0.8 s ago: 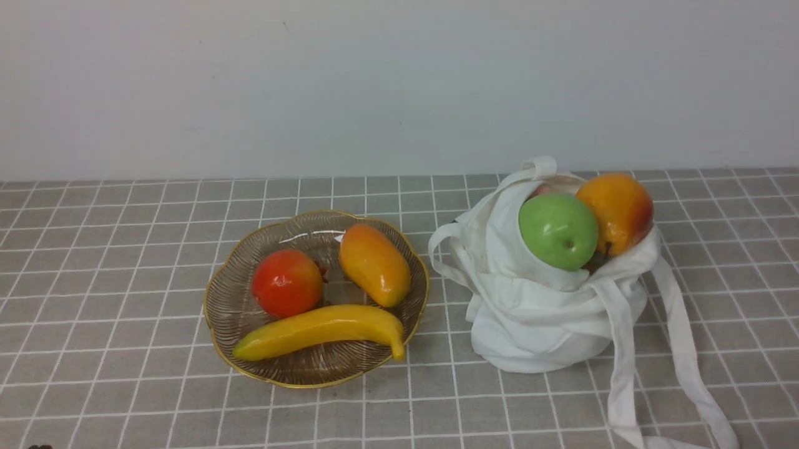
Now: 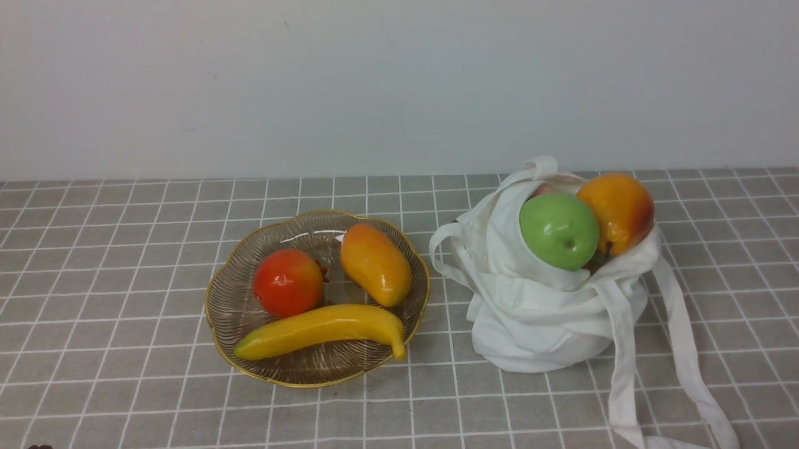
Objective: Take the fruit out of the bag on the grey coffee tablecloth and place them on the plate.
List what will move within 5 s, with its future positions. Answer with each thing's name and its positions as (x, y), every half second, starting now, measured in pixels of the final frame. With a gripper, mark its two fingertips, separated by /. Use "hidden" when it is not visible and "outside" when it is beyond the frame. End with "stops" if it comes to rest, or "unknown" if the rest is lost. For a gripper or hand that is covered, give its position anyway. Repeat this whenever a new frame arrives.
orange-red pear: (614, 215) (614, 215) (614, 215) (614, 215) (614, 215) (615, 220) (616, 228) (621, 242) (630, 185) (452, 154) (399, 202)
robot's right gripper: outside outside outside outside (686, 154)/(693, 154) (594, 169)/(654, 163) (584, 204)/(645, 200) (590, 221)/(644, 217) (607, 158)/(666, 156) (442, 105)/(494, 102) (325, 238)/(373, 216)

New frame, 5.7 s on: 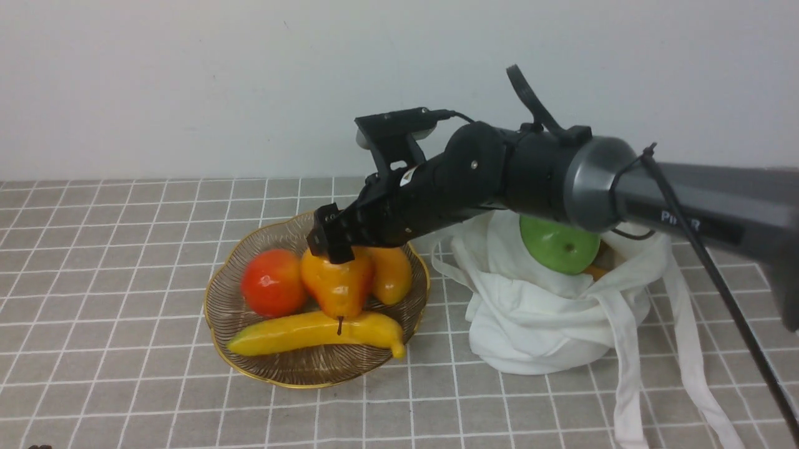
orange-red pear: (337, 277) (324, 275) stops
red pomegranate: (276, 283) (253, 282) stops
robot's right gripper: (316, 244)/(370, 225) (335, 189)/(385, 160) outside outside outside outside outside outside outside stops

